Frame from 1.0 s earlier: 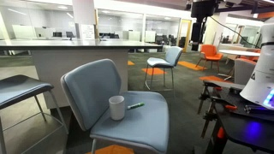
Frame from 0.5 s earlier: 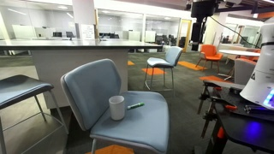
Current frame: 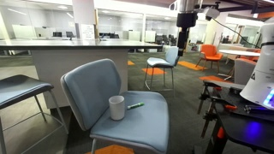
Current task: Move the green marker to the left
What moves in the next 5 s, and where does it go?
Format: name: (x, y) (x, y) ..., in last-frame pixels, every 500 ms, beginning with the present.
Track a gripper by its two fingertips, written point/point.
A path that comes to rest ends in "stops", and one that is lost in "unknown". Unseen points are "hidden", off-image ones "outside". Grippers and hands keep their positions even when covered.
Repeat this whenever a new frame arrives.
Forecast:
green marker: (136, 106) (136, 106) (136, 106) (136, 106) (136, 106) (136, 106) (136, 106) (137, 106) (142, 107) (145, 110) (145, 112)
gripper: (183, 49)/(180, 55) (156, 70)/(157, 77) (140, 84)/(145, 91) (134, 95)/(140, 102) (130, 100)/(135, 107) (129, 106)/(132, 109) (130, 107)/(131, 108) (132, 107)/(132, 108) (135, 107)/(136, 109) (138, 111)/(138, 113) (139, 113)/(139, 115)

